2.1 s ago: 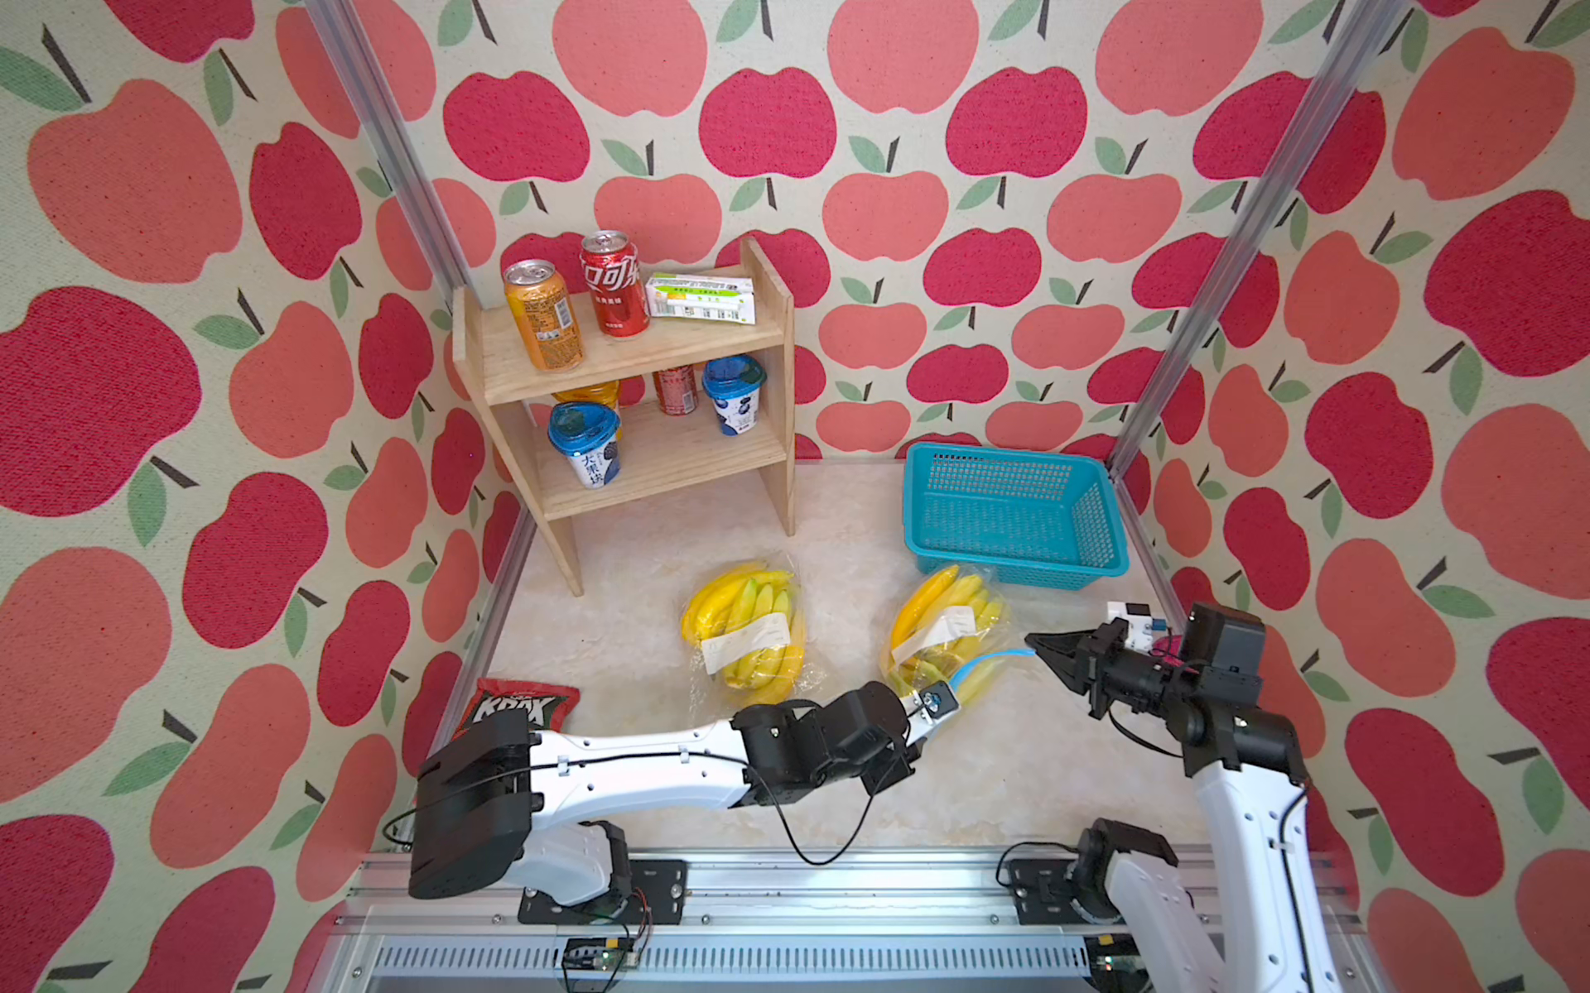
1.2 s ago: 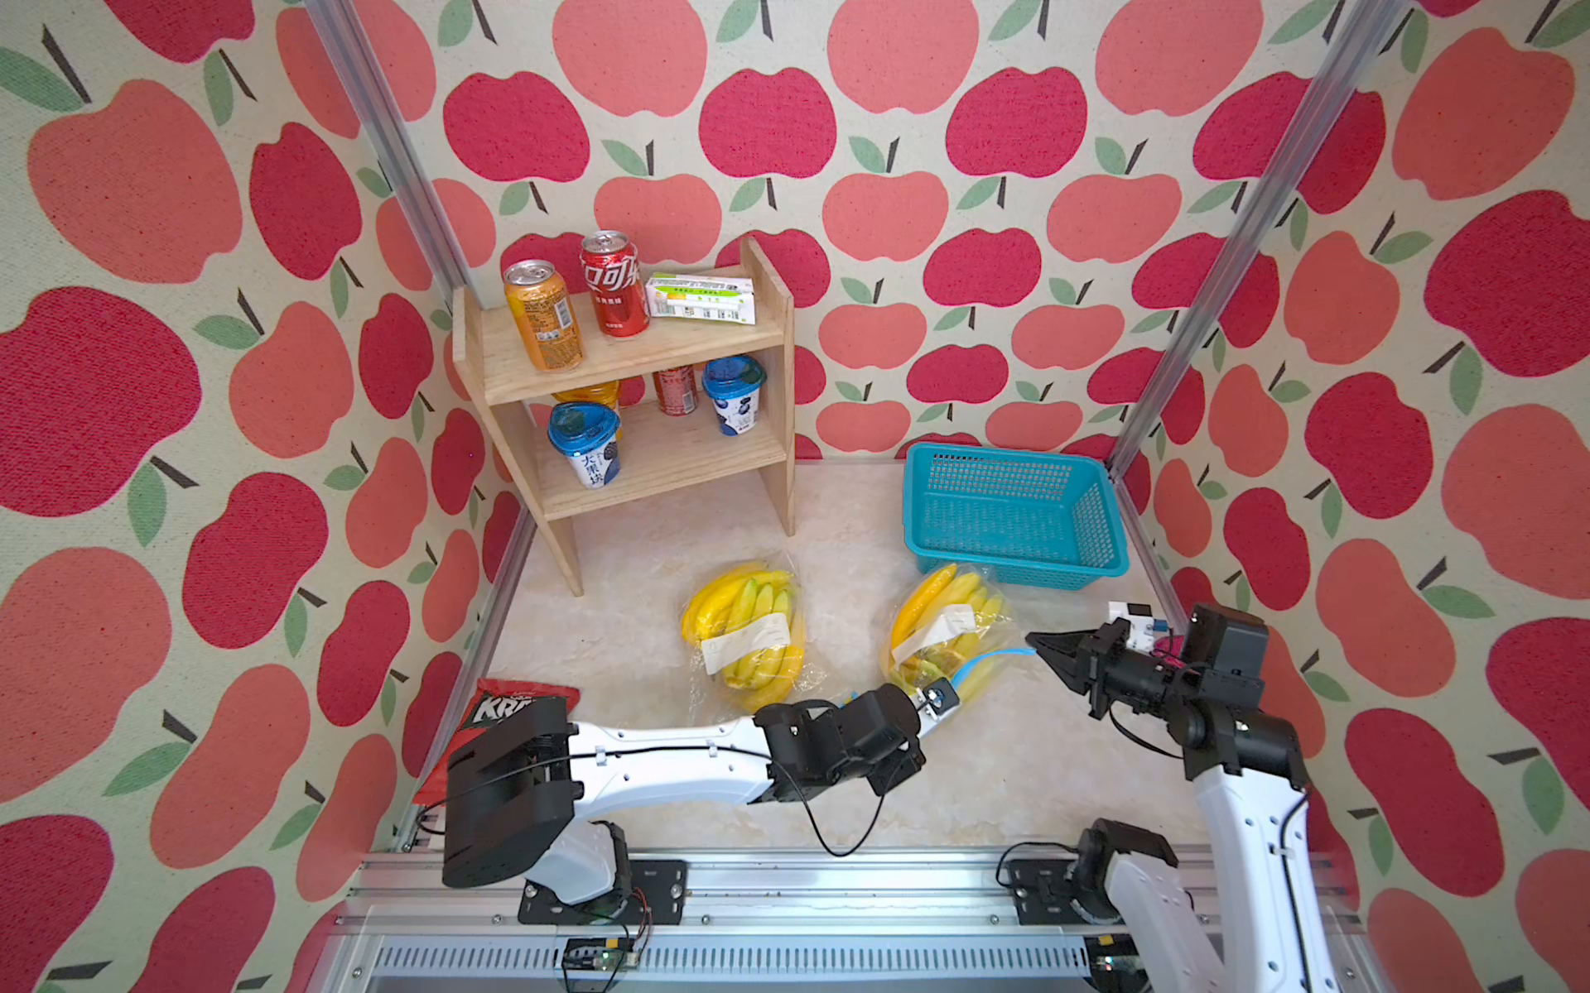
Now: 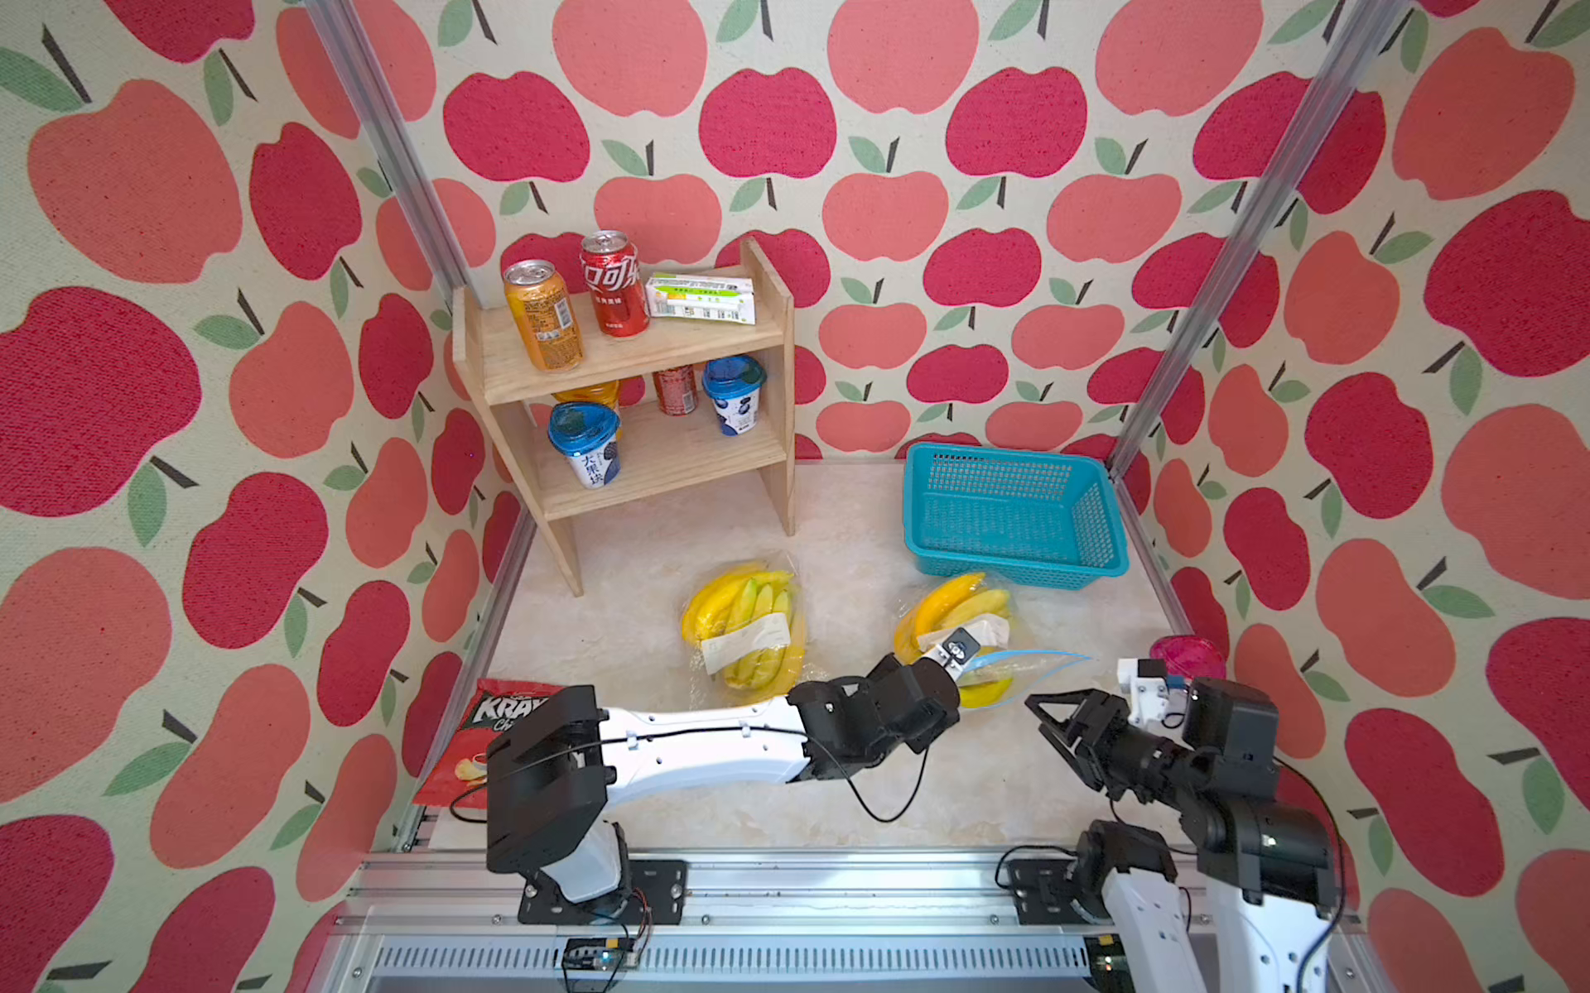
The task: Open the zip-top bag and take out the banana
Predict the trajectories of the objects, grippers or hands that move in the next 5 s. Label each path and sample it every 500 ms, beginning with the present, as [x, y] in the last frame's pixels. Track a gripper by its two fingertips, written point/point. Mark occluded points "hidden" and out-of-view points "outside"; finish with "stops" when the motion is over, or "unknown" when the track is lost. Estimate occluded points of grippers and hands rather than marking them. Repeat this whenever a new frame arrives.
clear zip-top bag with blue seal: [974, 640] [979, 640] [979, 640] [976, 640] [973, 650] [968, 660] [966, 666] [966, 668] [967, 667] [971, 670] [982, 691]
yellow three-banana bunch: [966, 628] [971, 628] [974, 628] [974, 631] [975, 633] [977, 637] [979, 640] [982, 640] [984, 641] [989, 648] [998, 673]
large orange-yellow banana bunch: [949, 613] [951, 616] [951, 616] [951, 616] [954, 616] [957, 616] [960, 618] [962, 618] [964, 618] [971, 625] [989, 654]
robot's right gripper: [1029, 699]/[1041, 725] [1021, 692]/[1036, 718] [968, 694]/[987, 702] [970, 675]/[993, 679] [974, 731]/[997, 734] [958, 724]/[987, 723] [941, 714]/[968, 712] [923, 708]/[955, 703] [914, 697]/[943, 691] [911, 681]/[928, 678] [923, 717]/[938, 712]

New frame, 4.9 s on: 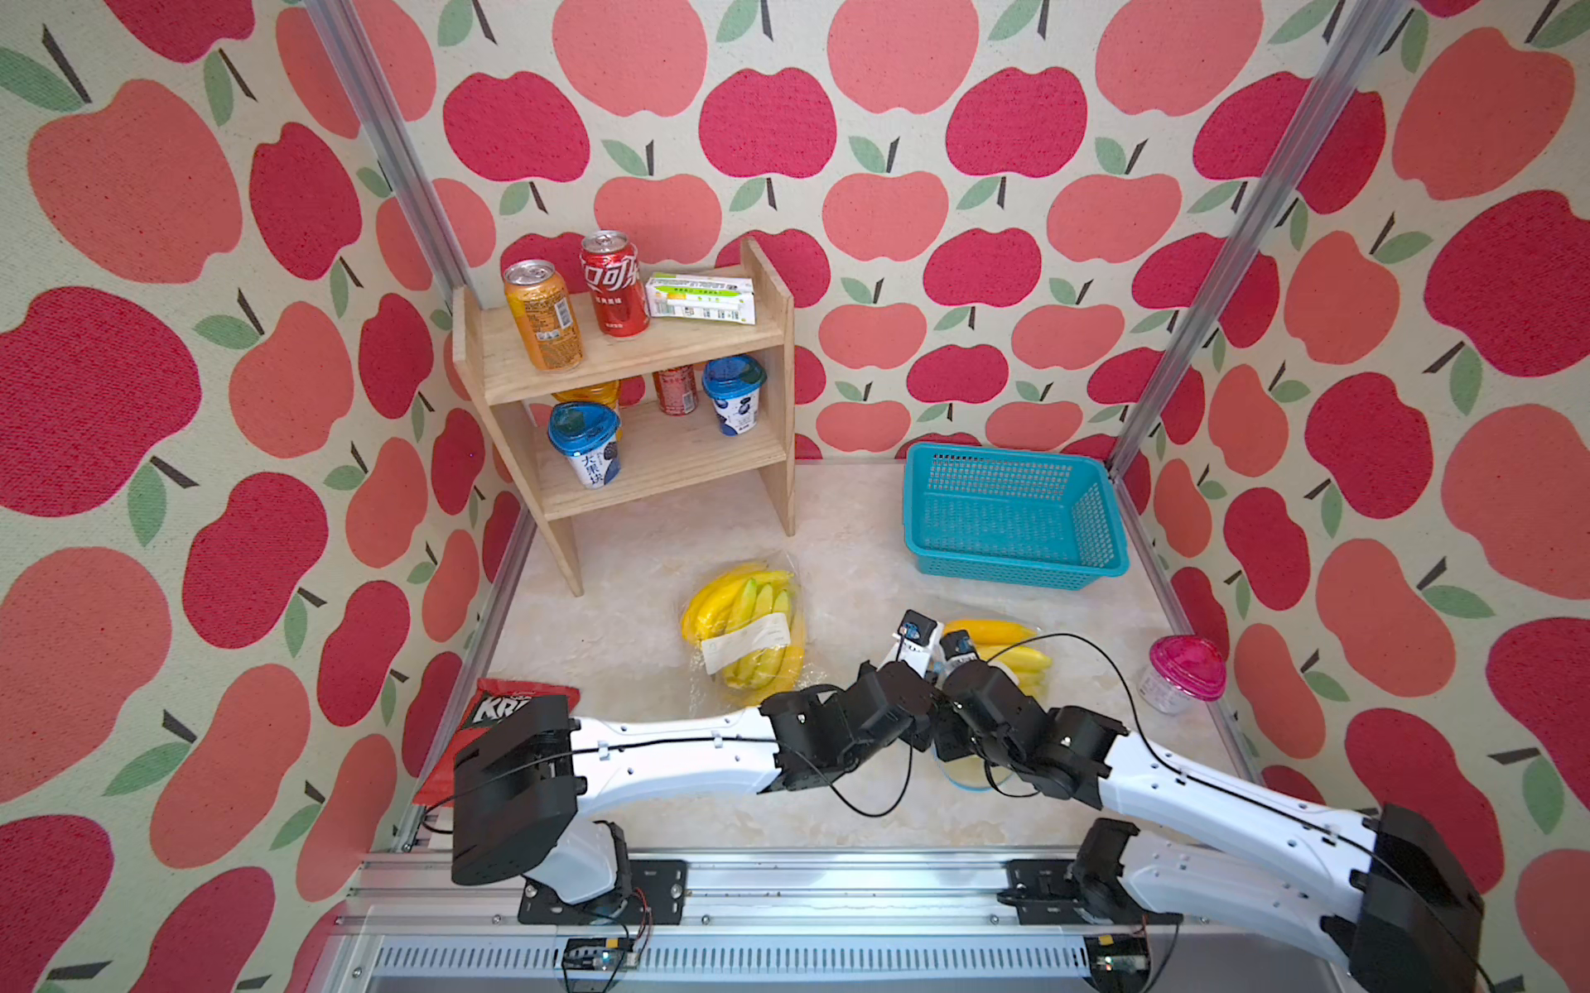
small yellow banana bunch: [974, 688] [961, 695] [961, 700] [957, 708] [944, 705] [961, 616] [939, 523] [981, 474] [972, 462] [965, 500] [979, 521]
yellow three-banana bunch: [999, 670] [996, 683] [994, 688] [994, 690] [994, 690] [983, 688] [984, 695] stops
large orange-yellow banana bunch: [989, 650] [991, 668] [999, 678] [1001, 680] [999, 678] [992, 669] [996, 660] stops
robot's right gripper: [925, 713]/[941, 709] [923, 719]/[937, 714] [930, 712]/[941, 708] [906, 721]/[915, 716] [926, 704]/[935, 698] [960, 617]/[969, 613] [929, 517]/[940, 514] [969, 440]/[981, 441] [937, 420]/[947, 422] [932, 467]/[942, 470] [935, 456]/[979, 462]

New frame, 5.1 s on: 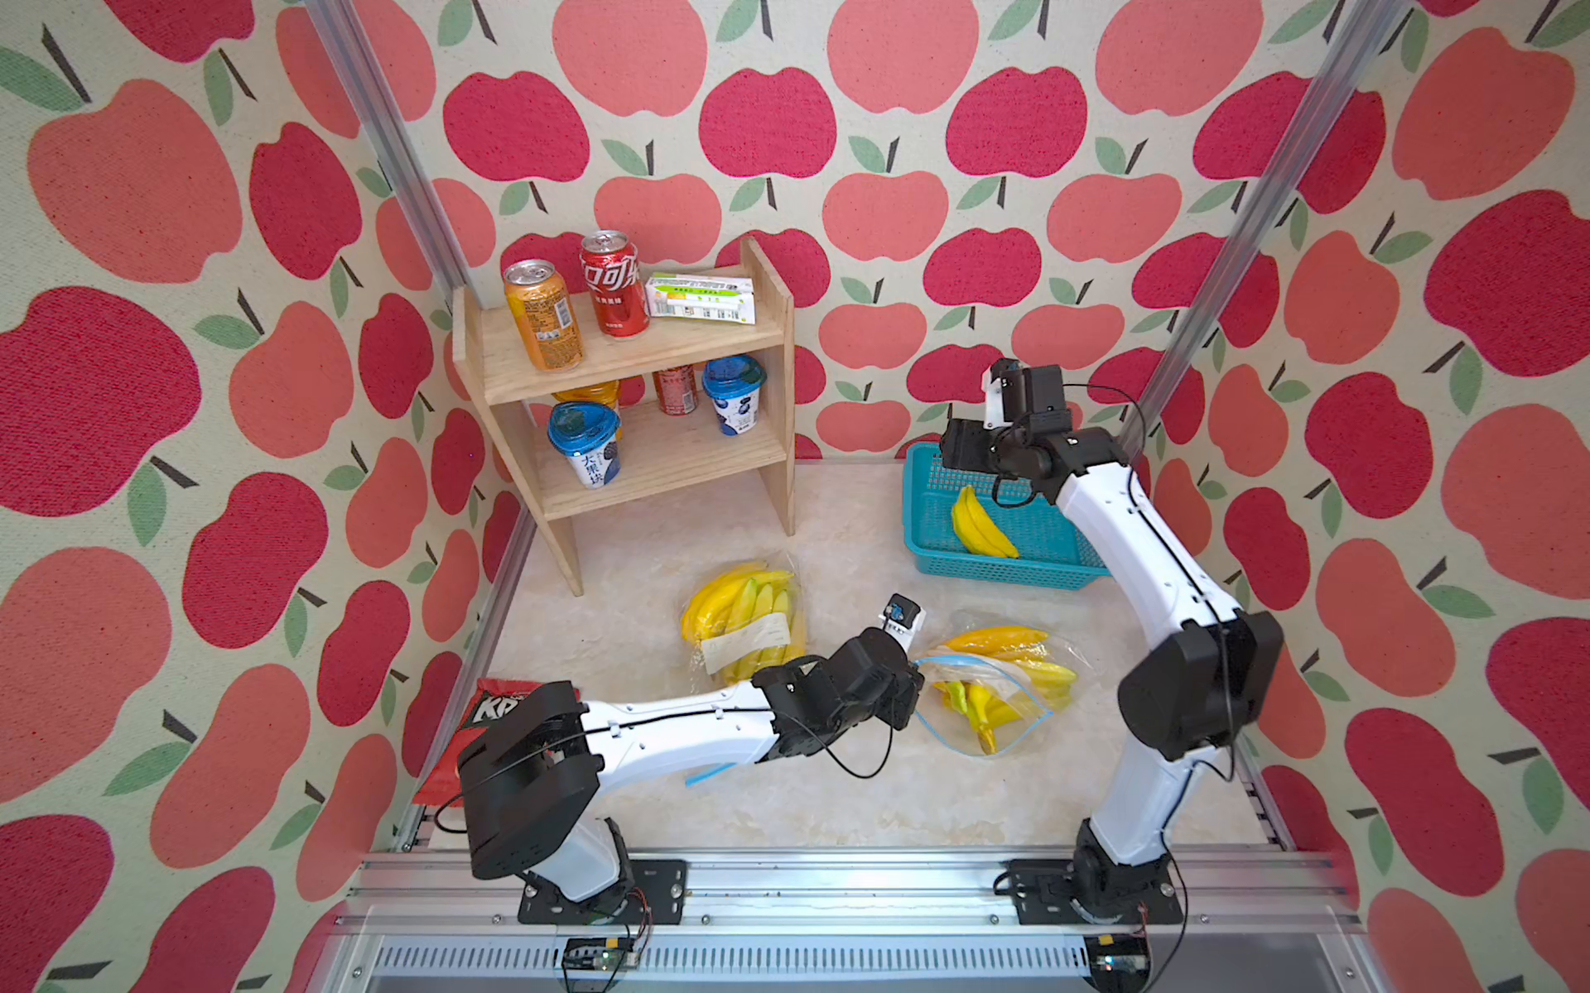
robot's right gripper: [941, 442]/[987, 447] [908, 613]/[952, 597] [939, 684]/[978, 673] [962, 712]/[1001, 706] [977, 736]/[1010, 734] [970, 736]/[1004, 735] [972, 726]/[1005, 724] [981, 744]/[1015, 739] [986, 750]/[1018, 745] [981, 761]/[1013, 758] [980, 764]/[991, 763]

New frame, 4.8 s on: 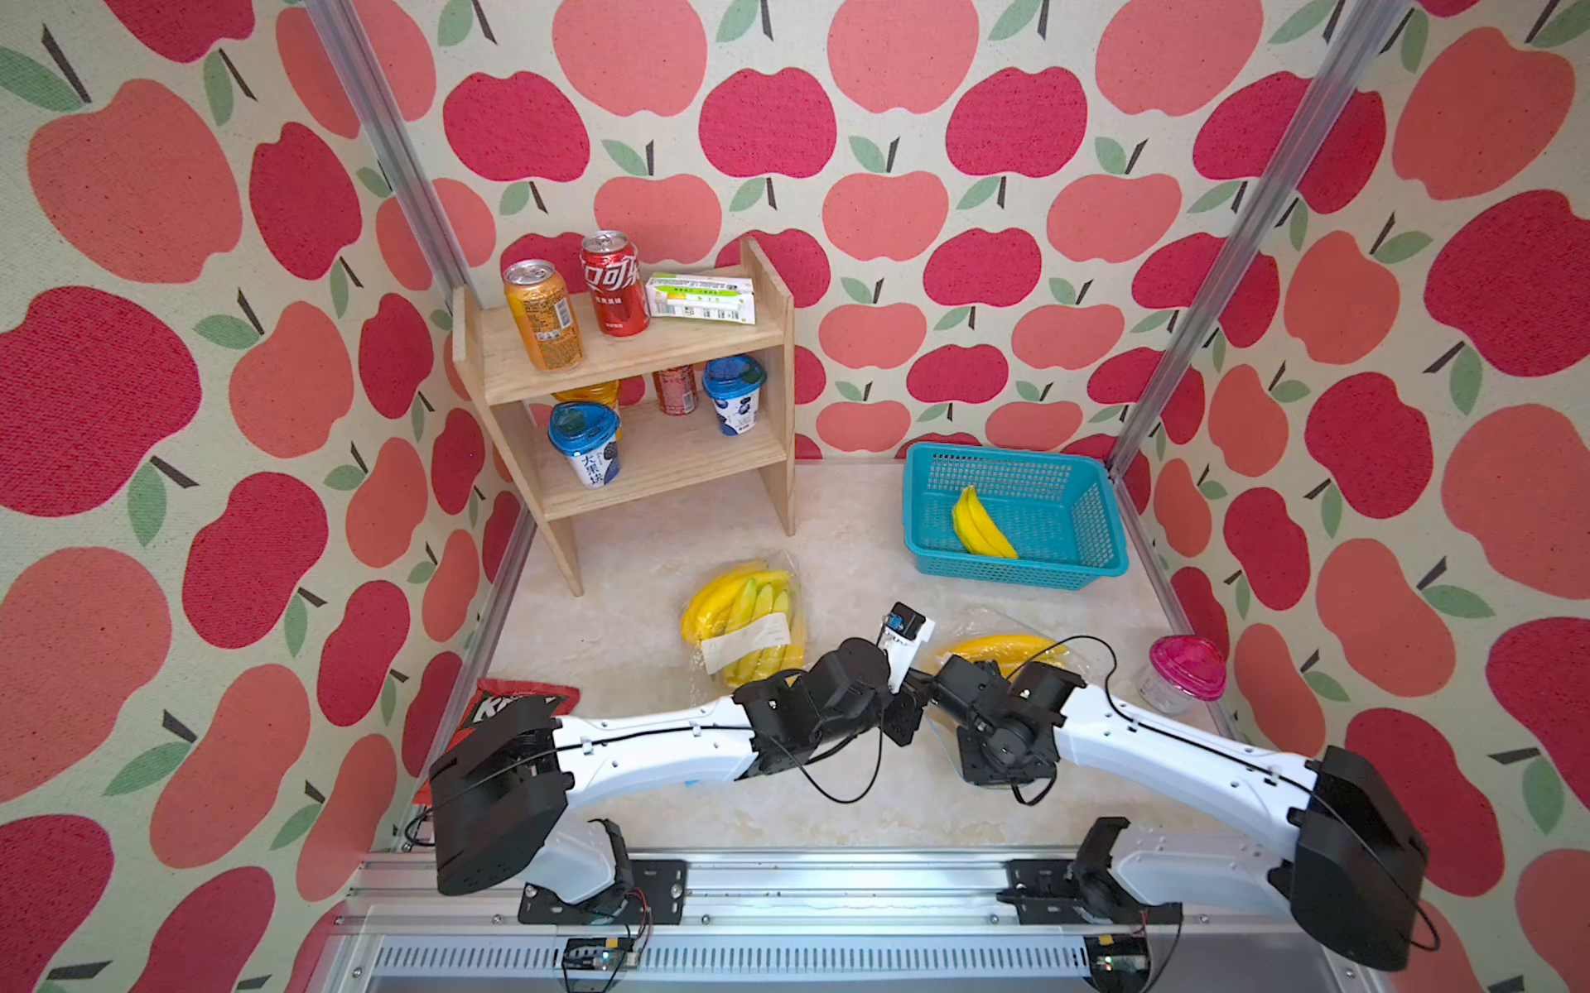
yellow three-banana bunch: [991, 698] [976, 712] [964, 715] [960, 677] [956, 638] [961, 591] [991, 513] [1009, 489] [1015, 506] stops
large orange-yellow banana bunch: [1004, 668] [1021, 693] [1033, 703] [1028, 689] [1023, 676] [1011, 694] [1011, 708] stops
robot's left gripper: [935, 681]/[937, 682] [931, 677]/[932, 678] [933, 677]/[935, 679] [929, 664]/[930, 665] [916, 633]/[917, 633] [899, 650]/[901, 651] stops
robot's right gripper: [985, 769]/[1000, 768] [961, 751]/[971, 752] [950, 750]/[957, 750] [940, 736]/[944, 735] [931, 698]/[936, 694] [936, 636]/[941, 633] [958, 494]/[967, 494] [972, 477]/[979, 478] [972, 505]/[979, 508] [954, 509]/[979, 520] [939, 459]/[989, 468]

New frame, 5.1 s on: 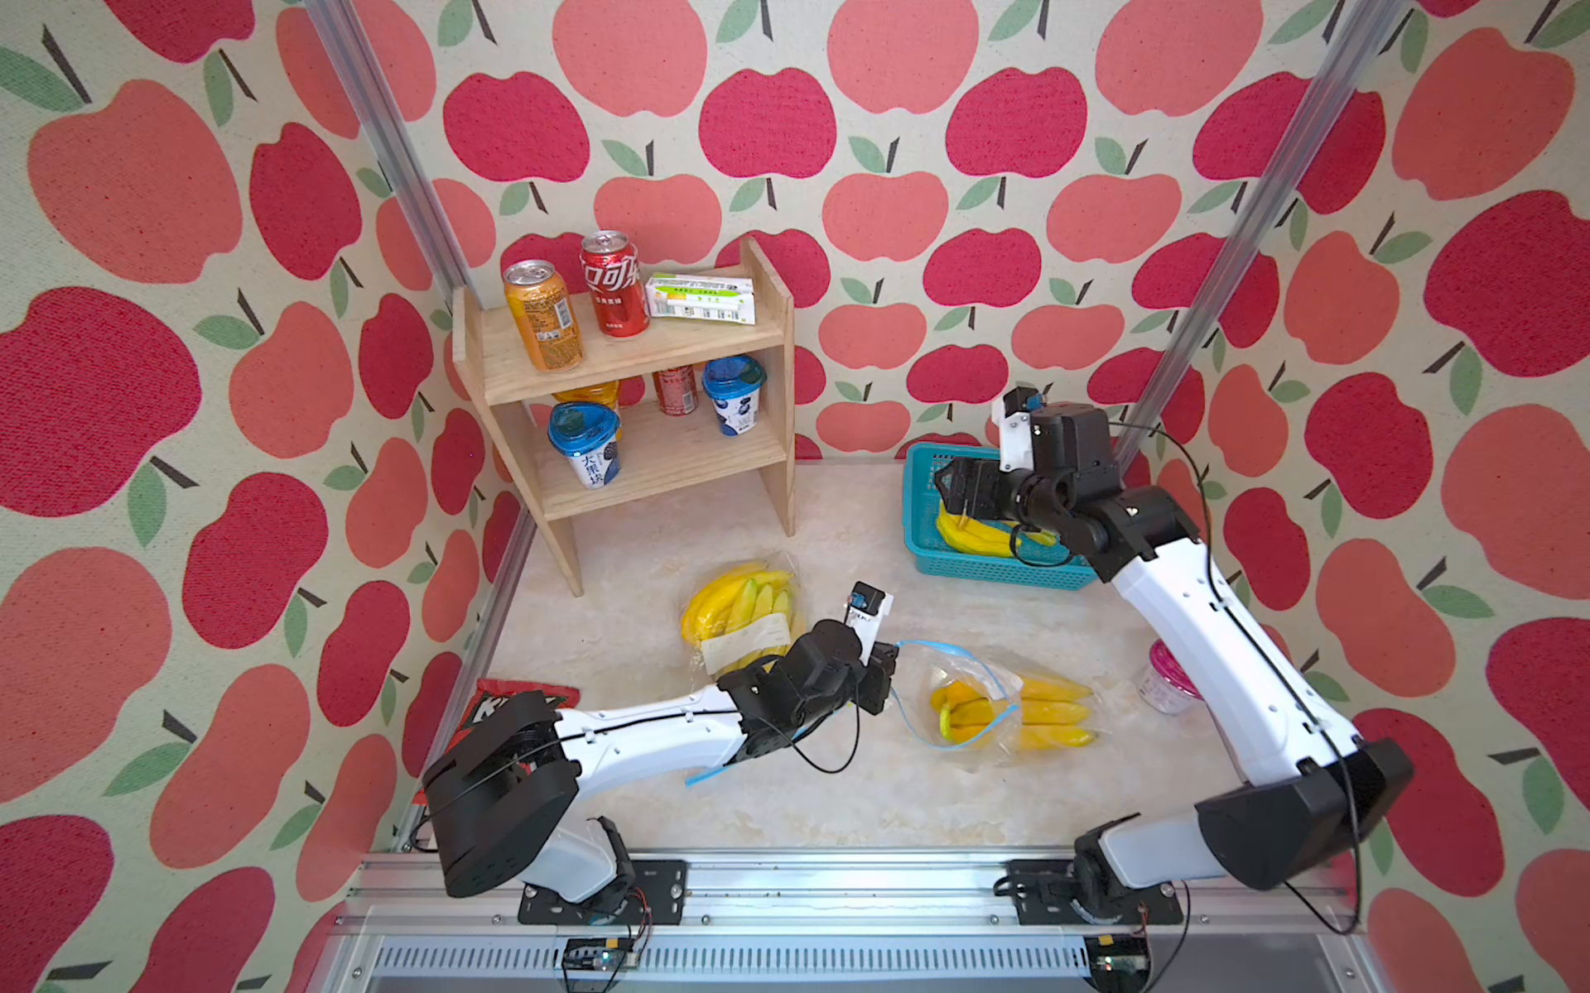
clear zip-top bag with blue seal: [1004, 700] [1004, 700] [1004, 700] [1004, 700] [1001, 700] [994, 698] [989, 695] [988, 693] [988, 689] [991, 673] [989, 652]
large orange-yellow banana bunch: [1014, 710] [1014, 710] [1014, 710] [1014, 710] [1014, 710] [1009, 710] [1004, 710] [1002, 709] [982, 702] [960, 678] [953, 629]
robot's right gripper: [937, 477]/[989, 481] [925, 655]/[955, 642] [931, 716]/[958, 708] [905, 712]/[936, 706] [919, 709]/[955, 709] [921, 731]/[962, 733] [921, 716]/[958, 721] [937, 707]/[951, 709] [926, 700]/[934, 700] [951, 705]/[958, 704] [962, 674]/[967, 673]

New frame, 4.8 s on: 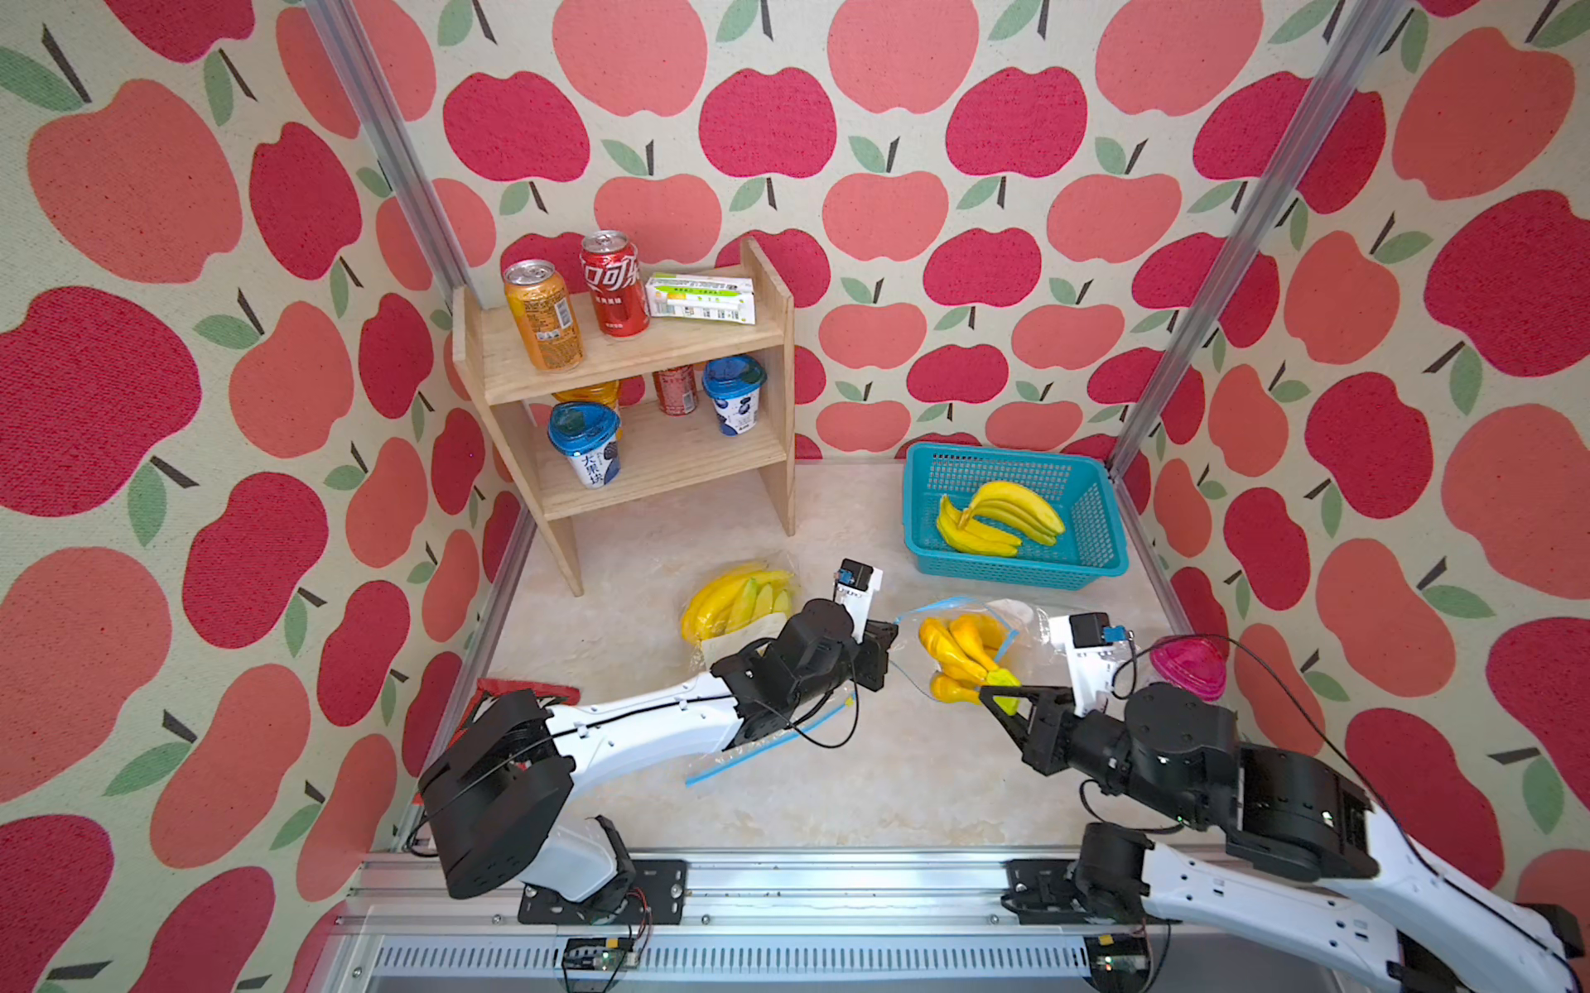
large orange-yellow banana bunch: [966, 655] [933, 590] [967, 504] [1000, 464] [1001, 475] [1004, 486] [1008, 459] [1019, 455] [1021, 464] [1016, 499] [1016, 498]
robot's right gripper: [979, 691]/[984, 690] [934, 628]/[938, 626] [958, 513]/[964, 512] [977, 468]/[984, 469] [954, 480]/[961, 480] [961, 498]/[968, 498] [960, 469]/[966, 469] [973, 462]/[979, 462] [971, 474]/[977, 475] [959, 508]/[993, 512] [969, 534]/[1010, 540]

